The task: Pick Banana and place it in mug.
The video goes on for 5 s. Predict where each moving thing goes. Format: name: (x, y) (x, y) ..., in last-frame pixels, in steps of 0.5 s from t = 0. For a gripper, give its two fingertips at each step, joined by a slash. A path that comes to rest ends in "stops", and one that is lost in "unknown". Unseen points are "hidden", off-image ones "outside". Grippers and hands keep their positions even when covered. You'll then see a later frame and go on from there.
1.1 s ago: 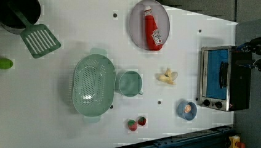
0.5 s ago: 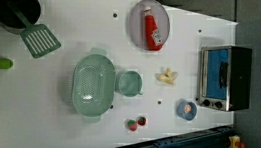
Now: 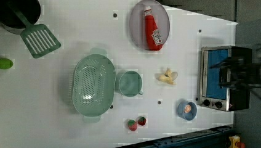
peeled toy banana: (168, 77) (168, 77) (168, 77) (167, 75) (168, 72) (196, 69) (220, 66) (206, 70) (162, 77) (139, 80) (132, 80)
black robot gripper: (209, 67)/(219, 85) (177, 80)/(187, 94) (170, 71)/(178, 84) (160, 78)/(165, 86) (160, 79)/(164, 83) (188, 77)/(192, 82) (212, 76)/(216, 83) (197, 81)/(202, 88) (153, 90)/(159, 96) (131, 90)/(136, 96) (130, 82)/(135, 92)

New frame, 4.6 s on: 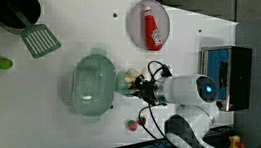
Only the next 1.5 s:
peeled toy banana: (135, 79) (131, 80) (128, 81) (128, 81)
black robot gripper: (128, 89)/(133, 94) (131, 79)/(136, 91) (135, 70)/(142, 89) (159, 68)/(168, 89)

